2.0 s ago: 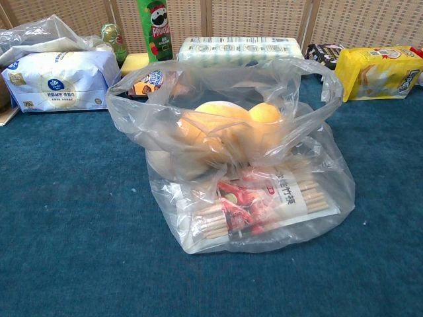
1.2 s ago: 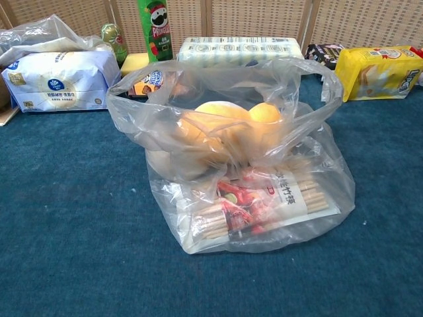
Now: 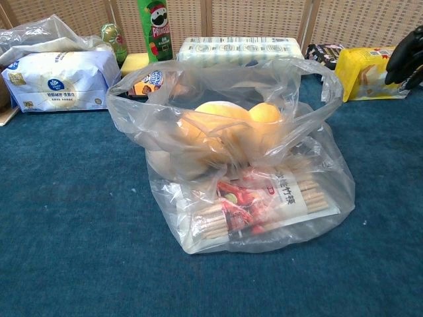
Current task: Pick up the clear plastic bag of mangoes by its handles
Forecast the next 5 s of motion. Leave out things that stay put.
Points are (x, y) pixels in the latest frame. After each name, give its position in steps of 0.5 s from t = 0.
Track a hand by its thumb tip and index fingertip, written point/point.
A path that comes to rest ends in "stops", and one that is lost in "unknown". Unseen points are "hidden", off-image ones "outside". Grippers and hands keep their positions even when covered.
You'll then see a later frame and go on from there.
clear plastic bag of mangoes: (239, 156) (239, 156) (239, 155) (237, 154) (236, 150) (239, 143) (247, 128) (247, 130) (251, 123) (256, 122) (259, 126)
right robot hand: (405, 85)/(387, 80) (370, 71)/(359, 90) (325, 77)/(323, 90) (307, 40)/(287, 85) (332, 0)/(275, 48) (330, 0)/(282, 7) (364, 0)/(321, 0) (350, 0)/(304, 0) (360, 0)/(311, 0) outside (381, 0)/(328, 0)

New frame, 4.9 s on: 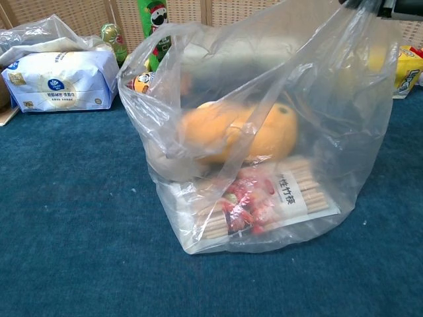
left robot hand: outside (19, 74)/(52, 26) (70, 79)/(108, 32) (112, 82)/(152, 36) (151, 72)/(192, 23) (138, 55)/(179, 4) (135, 62)/(179, 6) (180, 52)/(214, 11) (193, 0)/(225, 0) outside outside
right robot hand: (387, 0)/(334, 0) (360, 0)/(304, 0) (350, 0)/(293, 0) (348, 0)/(291, 0) (348, 0)/(291, 0) (349, 0)/(292, 0) (350, 0)/(293, 0) (349, 0)/(293, 0) (343, 0)/(287, 0) (324, 0)/(268, 0) (300, 0)/(241, 0)

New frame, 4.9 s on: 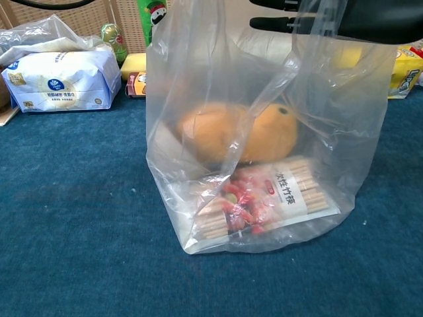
clear plastic bag of mangoes: (262, 119) (264, 119) (261, 120) (257, 120) (256, 120) (253, 120) (252, 120) (251, 121) (251, 123) (251, 126) (253, 128)
right robot hand: (305, 0)/(247, 0) (278, 0)/(218, 0) (265, 0)/(205, 0) (256, 0)/(197, 0) (261, 0)/(202, 0) (258, 0)/(200, 0) (252, 0)/(198, 0) (248, 0)/(198, 0) (242, 0)/(198, 0) (239, 0)/(206, 0) (251, 0)/(227, 0)

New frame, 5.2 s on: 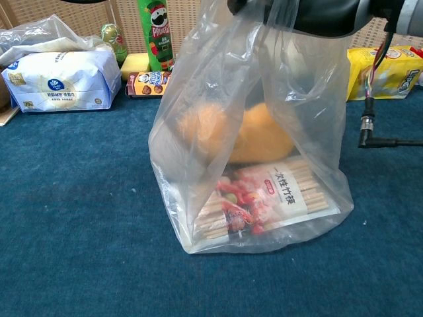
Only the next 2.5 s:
clear plastic bag of mangoes: (254, 128) (256, 127) (260, 125) (274, 116) (296, 89) (312, 58)
right robot hand: (258, 0)/(238, 0) (278, 0)/(258, 0) (297, 0)/(278, 0) (314, 0)/(294, 0) outside outside

